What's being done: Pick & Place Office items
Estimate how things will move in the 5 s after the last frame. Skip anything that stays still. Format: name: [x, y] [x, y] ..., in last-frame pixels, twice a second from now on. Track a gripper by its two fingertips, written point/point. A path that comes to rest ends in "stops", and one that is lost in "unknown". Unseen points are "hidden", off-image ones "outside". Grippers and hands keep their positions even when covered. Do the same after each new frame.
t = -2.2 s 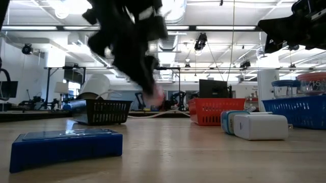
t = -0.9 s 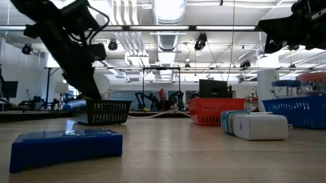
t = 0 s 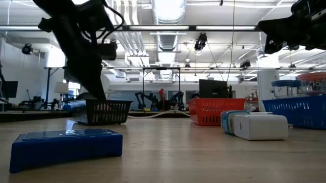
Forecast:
robot's left gripper: [104, 102]/[105, 102] [119, 38]/[117, 31] [113, 25]/[113, 24] [102, 32]/[102, 32] [102, 33]/[101, 33] [96, 24]/[96, 24] [98, 27]/[98, 27] [98, 27]/[98, 27] stops
robot's right gripper: [258, 25]/[258, 25] [257, 26]/[257, 26] [257, 25]/[257, 25] [257, 25]/[257, 25] [258, 25]/[257, 25] [257, 25]/[257, 25] [253, 29]/[253, 29] [251, 34]/[251, 34] [252, 28]/[252, 28] [305, 48]/[305, 48] outside

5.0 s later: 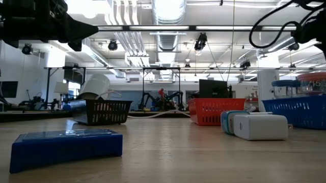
blue plastic basket: [302, 112] [302, 112] [302, 112] [302, 112] [302, 112] [302, 112] [298, 112] [291, 112] [284, 112] stops
teal USB charger: [235, 123] [235, 123] [235, 123] [235, 123] [235, 123] [235, 123] [232, 122] [227, 121] [223, 121] stops
clear jar with blue lid: [284, 90] [284, 90] [284, 90] [284, 90] [284, 90] [284, 90] [279, 91] [270, 92] [261, 93] stops
clear jar with red lid: [313, 84] [313, 84] [313, 84] [313, 84] [313, 84] [311, 84] [302, 85] [287, 87] [272, 89] [270, 89] [277, 88]
robot's right gripper: outside [305, 53]/[305, 53] [316, 41]/[314, 42] [322, 67]/[302, 65] outside/[310, 78] outside/[318, 95] outside/[317, 111] [300, 113]/[299, 113] [284, 113]/[284, 113] [287, 108]/[282, 107] [324, 77]/[310, 79]

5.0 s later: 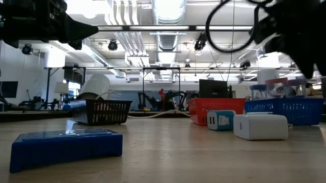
robot's right gripper: [324, 77]/[310, 79] outside outside outside outside outside outside outside outside/[321, 75] outside outside

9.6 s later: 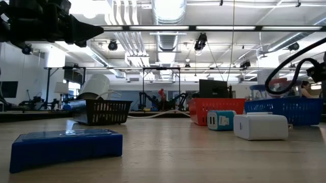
small dark blue box: hidden hidden hidden hidden hidden hidden [253, 9] [228, 37] [209, 60] hidden hidden
robot's right gripper: outside outside outside outside outside [246, 2]/[244, 4] [249, 17]/[247, 19] [225, 32]/[225, 33] [216, 72]/[215, 73] [220, 98]/[220, 99] [223, 103]/[222, 104]

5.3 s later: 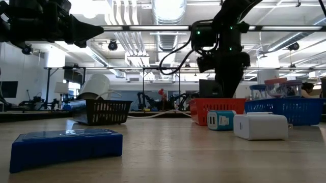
robot's left gripper: [103, 30]/[103, 30] [103, 30]/[103, 30] [103, 30]/[103, 30] [103, 30]/[103, 30] [103, 30]/[103, 30] [104, 32]/[104, 32] [107, 41]/[107, 41] [116, 37]/[116, 37] [164, 17]/[164, 17] [206, 40]/[200, 37] [234, 60]/[214, 64]
robot's right gripper: [227, 102]/[225, 103] [210, 52]/[209, 57] outside [241, 12]/[241, 12] [253, 17]/[253, 17] [261, 21]/[261, 21] [262, 16]/[262, 16] [261, 17]/[261, 17] [260, 15]/[260, 15] [260, 16]/[260, 16] [260, 18]/[260, 18]

